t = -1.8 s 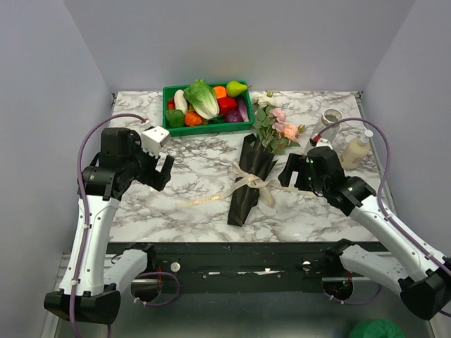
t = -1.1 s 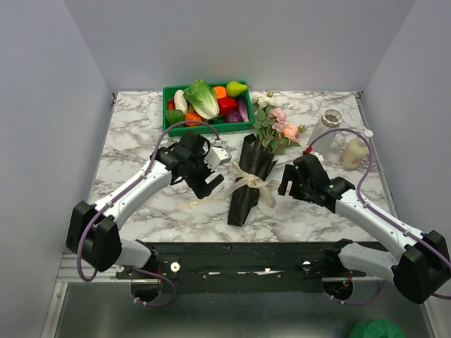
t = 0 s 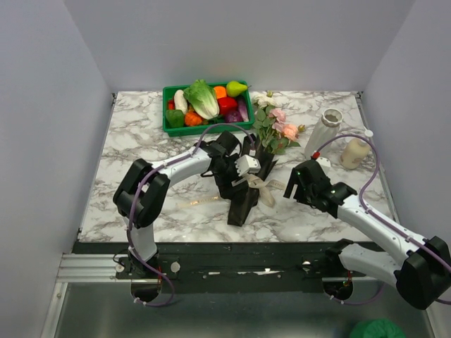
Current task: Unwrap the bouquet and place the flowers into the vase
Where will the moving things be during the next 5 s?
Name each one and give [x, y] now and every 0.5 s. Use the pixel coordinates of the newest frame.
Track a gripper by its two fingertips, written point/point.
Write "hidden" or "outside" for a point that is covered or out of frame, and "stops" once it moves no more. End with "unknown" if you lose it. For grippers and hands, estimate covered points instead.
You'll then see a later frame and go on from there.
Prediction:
cream ribbon: [251, 185] [251, 185] [250, 184] [249, 182] [248, 182] [247, 181] [245, 180] [244, 179] [242, 178] [239, 179] [227, 185]
robot's left gripper: [228, 180]/[233, 199] [226, 181]/[229, 193] [226, 182]/[226, 182] [229, 169]/[229, 169] [226, 170]/[226, 170] [223, 169]/[223, 169] [220, 168]/[220, 168] [218, 171]/[218, 171] [217, 172]/[217, 172] [207, 164]/[207, 164] [147, 155]/[147, 155]
robot's right gripper: [287, 191]/[307, 198] [287, 191]/[307, 197] [280, 187]/[299, 193] [272, 187]/[292, 189] [264, 182]/[280, 180] [276, 184]/[276, 184] [262, 183]/[280, 185] [255, 184]/[265, 189] [262, 184]/[262, 184] [281, 173]/[281, 173] [321, 178]/[321, 178]

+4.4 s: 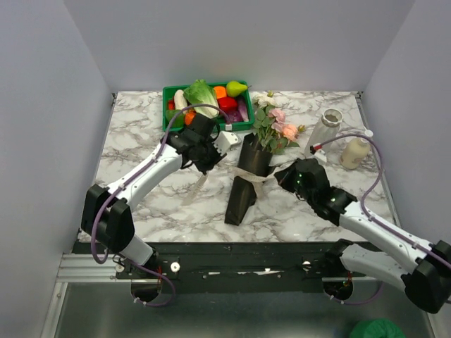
black wrapping paper: [248, 177] [249, 177] [249, 177] [249, 177] [249, 177] [249, 177] [249, 177] [250, 181] [251, 184] [263, 191] [269, 194]
cream ribbon: [241, 177] [229, 184] [217, 190] stops
robot's left gripper: [211, 168]/[211, 168] [155, 154]/[155, 154] [137, 148]/[159, 161] [221, 142]/[232, 158] [247, 132]/[254, 148] [249, 138]/[254, 154] [249, 146]/[253, 157] [255, 153]/[255, 153] [260, 151]/[260, 151] [262, 133]/[267, 147] [239, 142]/[250, 158]
robot's right gripper: [277, 174]/[277, 174] [316, 178]/[316, 178] [326, 179]/[348, 193] [310, 171]/[333, 178] [298, 171]/[319, 174] [295, 170]/[315, 172] [293, 171]/[311, 171] [293, 171]/[310, 171] [293, 173]/[310, 173] [294, 173]/[314, 174] [293, 175]/[313, 176]

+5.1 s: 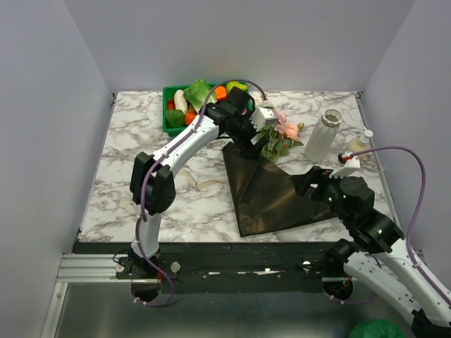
robot's left gripper: [248, 142]/[258, 159] [253, 152]/[261, 169] [205, 124]/[219, 139] [186, 132]/[203, 145] [172, 132]/[193, 144] [160, 129]/[184, 138] [159, 135]/[182, 146] [162, 137]/[184, 149] [163, 139]/[185, 150] [163, 139]/[185, 150] [156, 137]/[180, 147]
robot's right gripper: [293, 175]/[313, 176] [299, 191]/[320, 200] [303, 202]/[319, 212] [307, 196]/[307, 196] [289, 175]/[289, 175] [216, 164]/[216, 164] [272, 167]/[292, 173] [292, 186]/[311, 198] [288, 187]/[299, 192] [282, 185]/[283, 185] [238, 155]/[238, 155]

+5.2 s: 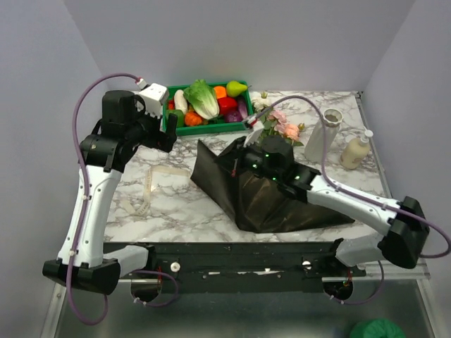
black wrapping paper: [263, 192] [250, 195] [247, 196] [246, 196] [246, 196] [246, 196] [245, 196] [244, 195] [242, 193] [239, 194] [230, 194]
robot's left gripper: [150, 127]/[176, 137] [141, 134]/[168, 144] [133, 135]/[161, 145] [151, 154]/[174, 166] [152, 154]/[175, 166] [150, 155]/[173, 168] [149, 155]/[172, 168] [148, 154]/[172, 168] [148, 154]/[172, 168] [148, 153]/[172, 167] [148, 151]/[171, 164]
robot's right gripper: [214, 161]/[214, 161] [157, 185]/[169, 176] [210, 154]/[228, 147] [253, 162]/[271, 160] [255, 171]/[270, 168] [260, 167]/[272, 165] [259, 166]/[266, 164] [258, 161]/[262, 160] [259, 171]/[262, 170] [262, 173]/[262, 173] [256, 185]/[256, 185]

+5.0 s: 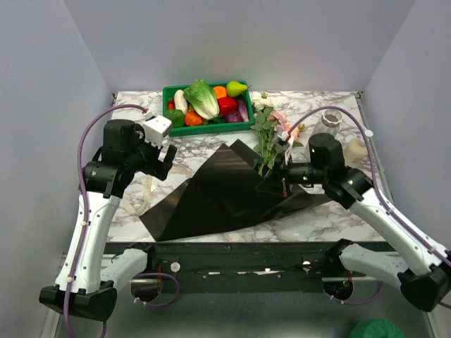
black wrapping paper: [229, 194] [234, 208] [239, 222] [245, 235] stops
pink rose stem with two blooms: [271, 155] [271, 155] [271, 155] [271, 155] [271, 155] [271, 155] [271, 155] [271, 155] [271, 155] [269, 154] [268, 165]
robot's left gripper: [148, 150]/[171, 164] [150, 150]/[173, 164] [149, 150]/[173, 163] [150, 153]/[173, 167] [153, 173]/[174, 186] [151, 173]/[171, 187] [148, 176]/[168, 189] stops
robot's right gripper: [256, 188]/[256, 188] [264, 261]/[263, 251] [279, 269]/[272, 248] [243, 173]/[258, 167] [256, 161]/[263, 161] [257, 160]/[264, 161] [256, 160]/[266, 162] [265, 155]/[271, 157] [268, 155]/[272, 157] [272, 148]/[272, 148] [277, 135]/[277, 135]

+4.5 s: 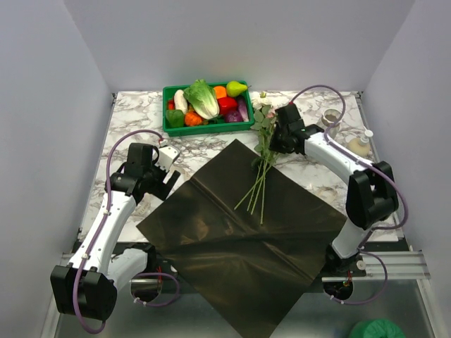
pink rose stem with two blooms: [269, 154] [268, 165] [267, 177] [261, 189] [260, 192] [259, 192] [265, 149] [274, 79] [339, 36] [358, 39] [355, 59]
robot's right gripper: [272, 148]/[272, 148] [277, 135]/[277, 135] [271, 158]/[271, 158] [262, 189]/[273, 186] [264, 194]/[276, 191] [264, 201]/[272, 198] [264, 192]/[264, 191] [268, 119]/[269, 118] [339, 46]/[340, 46] [357, 48]/[358, 48] [355, 64]/[356, 64]

